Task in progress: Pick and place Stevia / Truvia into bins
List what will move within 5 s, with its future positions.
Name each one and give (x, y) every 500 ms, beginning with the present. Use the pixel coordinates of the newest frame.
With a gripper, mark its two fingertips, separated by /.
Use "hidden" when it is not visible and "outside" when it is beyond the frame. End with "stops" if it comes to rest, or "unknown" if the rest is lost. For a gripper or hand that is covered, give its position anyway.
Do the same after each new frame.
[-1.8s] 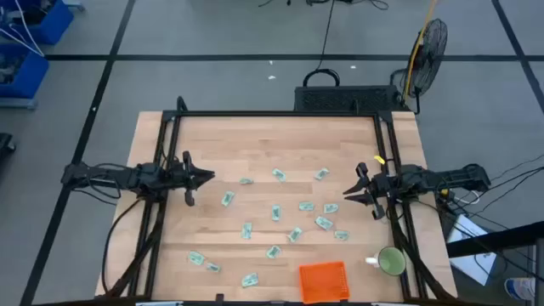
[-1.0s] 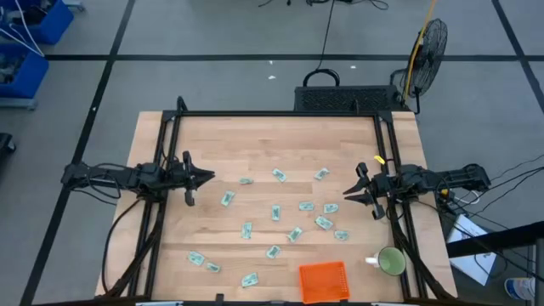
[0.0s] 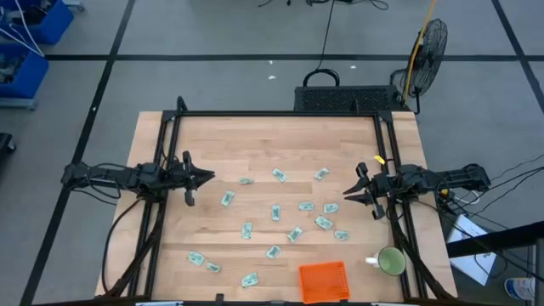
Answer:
robot's left gripper: (215, 174)/(215, 176) (215, 174)/(215, 176) (215, 174)/(215, 176) (214, 168)/(214, 171) (211, 162)/(212, 165) (211, 162)/(212, 164) (211, 161)/(212, 164) (204, 156)/(204, 158) (215, 156)/(216, 159) (231, 167)/(231, 170) (237, 177)/(237, 180)
robot's right gripper: (344, 199)/(343, 196) (344, 199)/(343, 196) (344, 199)/(343, 196) (344, 199)/(343, 196) (344, 199)/(343, 196) (356, 183)/(355, 179) (351, 175)/(351, 170) (326, 174)/(328, 163) (319, 180)/(320, 171) (319, 178)/(319, 173) (315, 172)/(315, 172)

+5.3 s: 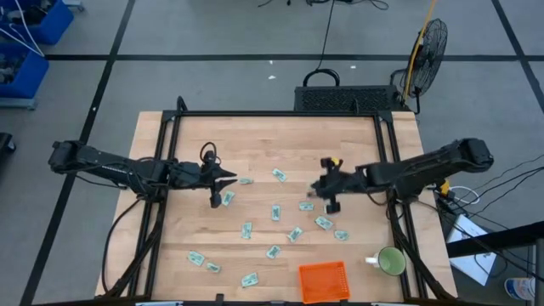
green sweetener packet: (312, 192) (320, 244) hidden hidden (323, 269) (323, 269) (323, 269) (323, 269) (323, 269) (323, 269) hidden
robot's right gripper: (311, 186)/(311, 186) (318, 255)/(318, 255) (323, 274)/(323, 274) (322, 276)/(320, 271) (321, 268)/(319, 262) (324, 228)/(323, 219) (337, 210)/(338, 202) (336, 210)/(337, 204) (332, 212)/(332, 212) (320, 243)/(320, 242) (331, 274)/(331, 273)

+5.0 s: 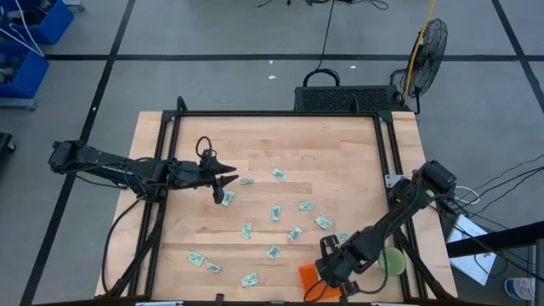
green sweetener packet: (246, 180) (246, 180) (246, 180) (246, 180) (246, 180) (259, 184) (280, 188) (284, 187) (285, 188) stops
robot's left gripper: (237, 169)/(239, 176) (237, 177)/(239, 184) (240, 183)/(242, 190) (237, 178)/(240, 184) (241, 178)/(244, 184) (259, 188)/(259, 189) (279, 186)/(279, 186) (280, 186)/(280, 186) (284, 190)/(284, 190) stops
robot's right gripper: (331, 274)/(331, 273) (331, 277)/(329, 271) (321, 248)/(319, 241) (319, 232)/(317, 226) (319, 223)/(317, 217) (305, 217)/(303, 208) (292, 199)/(292, 189) (289, 195)/(290, 185) (288, 193)/(289, 183) (288, 194)/(288, 187) (288, 191)/(288, 190)

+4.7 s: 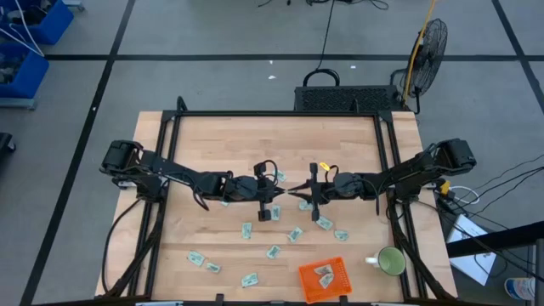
green sweetener packet: (286, 190) (288, 191) (314, 241) (332, 273) (336, 277) stops
green sweetener packet: (227, 198) (227, 198) (227, 198) (227, 198) (227, 198) hidden hidden hidden hidden (279, 209) (283, 207)
robot's left gripper: (285, 191)/(285, 191) (285, 190)/(285, 198) (272, 181)/(274, 192) (271, 182)/(273, 193) (263, 181)/(264, 192) (233, 201)/(236, 211) (229, 190)/(234, 199) (232, 195)/(233, 195) (267, 206)/(267, 206) (279, 209)/(279, 209) (283, 208)/(283, 208)
robot's right gripper: (288, 191)/(288, 190) (290, 190)/(290, 190) (323, 258)/(323, 257) (335, 275)/(334, 274) (334, 277)/(331, 271) (319, 247)/(317, 241) (311, 231)/(310, 225) (307, 221)/(306, 215) (290, 215)/(289, 204) (279, 216)/(278, 204) (278, 217)/(276, 206)

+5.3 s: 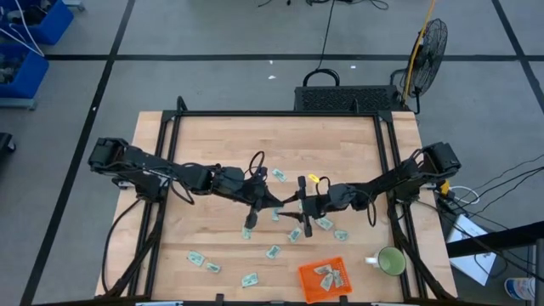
green sweetener packet: (283, 204) (278, 203) (315, 235) (328, 266) (326, 269) stops
green sweetener packet: (246, 230) (246, 230) (246, 230) (246, 230) (246, 230) hidden hidden hidden hidden (286, 199) (303, 226)
robot's left gripper: (283, 204)/(283, 204) (282, 193)/(282, 196) (272, 187)/(273, 194) (272, 187)/(273, 194) (262, 194)/(263, 201) (245, 220)/(247, 227) (246, 218)/(247, 222) (268, 204)/(268, 204) (277, 188)/(277, 189) stops
robot's right gripper: (277, 211)/(276, 203) (277, 202)/(277, 202) (312, 240)/(312, 239) (328, 267)/(327, 266) (329, 270)/(326, 265) (316, 251)/(314, 245) (306, 230)/(305, 224) (289, 203)/(291, 195) (281, 191)/(283, 186) (281, 187)/(282, 185) (285, 193)/(285, 193)

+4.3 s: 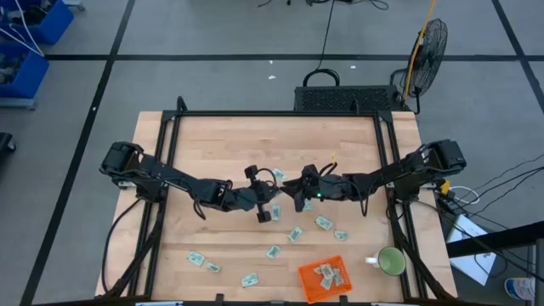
green sweetener packet: (280, 188) (296, 215) (313, 243) (329, 270) stops
green sweetener packet: (196, 258) (196, 258) (196, 258) (196, 258) hidden hidden hidden hidden hidden (268, 181) (273, 176)
robot's left gripper: (279, 188)/(279, 189) (279, 189)/(280, 191) (273, 189)/(275, 198) (272, 189)/(275, 199) (248, 227)/(248, 237) (206, 247)/(208, 257) (190, 255)/(195, 263) (191, 255)/(195, 260) (217, 243)/(217, 243) (254, 189)/(254, 190) (272, 170)/(272, 170)
robot's right gripper: (280, 186)/(283, 183) (281, 188)/(281, 188) (304, 231)/(304, 231) (326, 266)/(326, 266) (327, 269)/(325, 264) (308, 250)/(306, 244) (295, 225)/(294, 220) (290, 212)/(290, 207) (285, 213)/(284, 207) (282, 188)/(284, 184) (281, 180)/(283, 176)

